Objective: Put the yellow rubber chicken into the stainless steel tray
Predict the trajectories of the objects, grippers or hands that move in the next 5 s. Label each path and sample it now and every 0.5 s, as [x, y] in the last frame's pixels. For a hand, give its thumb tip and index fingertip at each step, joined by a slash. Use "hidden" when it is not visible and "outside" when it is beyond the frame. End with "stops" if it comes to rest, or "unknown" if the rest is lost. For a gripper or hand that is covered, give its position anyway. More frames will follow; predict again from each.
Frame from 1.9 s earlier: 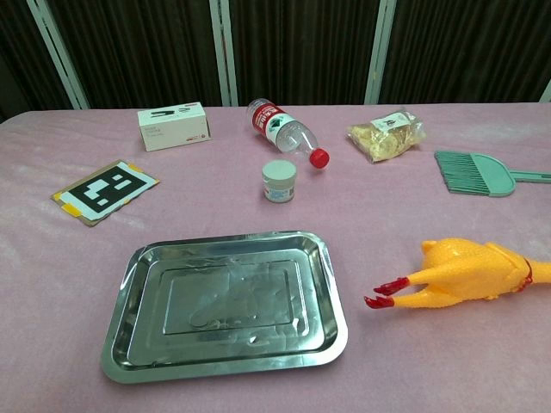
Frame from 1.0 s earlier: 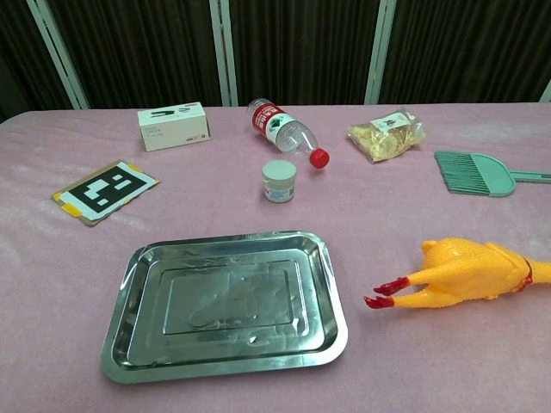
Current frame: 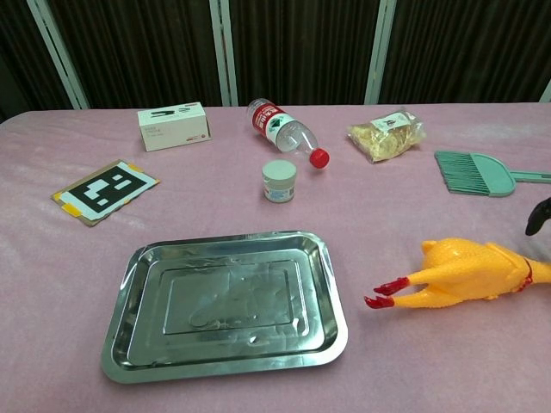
yellow rubber chicken: [489, 272] [489, 272] [475, 251] [460, 228] [442, 204] [404, 198] [374, 172] [356, 150] [354, 147] [360, 148] [369, 140]
left robot hand: outside outside outside outside outside [42, 203]/[111, 89] [168, 202]/[234, 81] [262, 208]/[316, 89] [294, 195]/[330, 91] [311, 168]/[333, 102] [328, 145]/[344, 94]
right robot hand: [549, 280]/[529, 232] [549, 286]/[537, 258] [549, 272]/[538, 247] [545, 254]/[536, 231] [534, 228]/[524, 204] [504, 207]/[491, 180] [471, 184]/[461, 157] [447, 166]/[442, 141] [446, 165]/[441, 139] [454, 169]/[448, 143] [462, 170]/[455, 143]

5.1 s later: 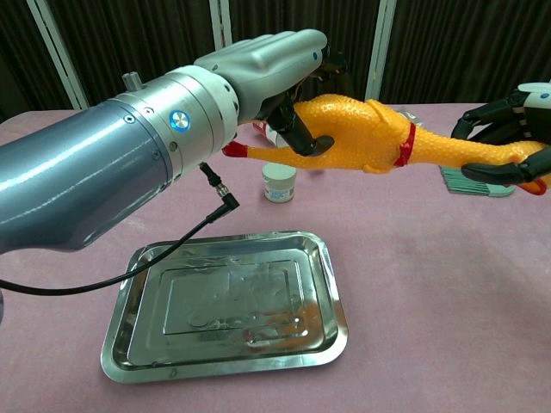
yellow rubber chicken: [371, 138] [373, 136] [371, 135] [370, 132] [373, 135] [378, 127] [374, 129] [372, 131] [381, 128] [322, 169] [233, 220]
left robot hand: [331, 141]/[346, 91] [337, 147]/[347, 87] [343, 161]/[350, 67] [347, 136]/[346, 89] [348, 145]/[348, 87] [348, 157]/[349, 61] [347, 134]/[339, 85] [345, 136]/[338, 86] [301, 143]/[315, 23] [181, 105]/[144, 13] [75, 99]/[53, 2]
right robot hand: [463, 170]/[456, 143] [466, 163]/[459, 137] [466, 160]/[459, 133] [463, 168]/[456, 139] [466, 164]/[460, 136] [471, 155]/[465, 127] [469, 161]/[462, 132] [468, 160]/[461, 132] [478, 157]/[471, 128] [420, 188]/[411, 160] [336, 225]/[326, 195]

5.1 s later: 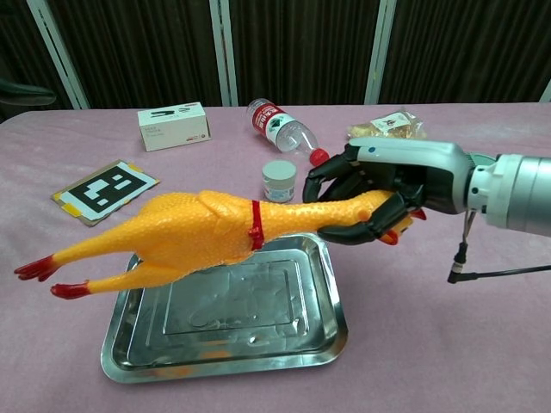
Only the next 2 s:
yellow rubber chicken: [215, 230] [193, 257] [210, 270] [221, 272] [220, 288]
left robot hand: [54, 98]/[34, 0] [55, 108]/[52, 3] [60, 105]/[58, 2] [51, 101]/[47, 1] [16, 90]/[9, 0]
right robot hand: [319, 232]/[309, 202] [288, 255]/[282, 227] [298, 269]/[281, 228] [326, 270]/[277, 179] [373, 213]/[330, 147]

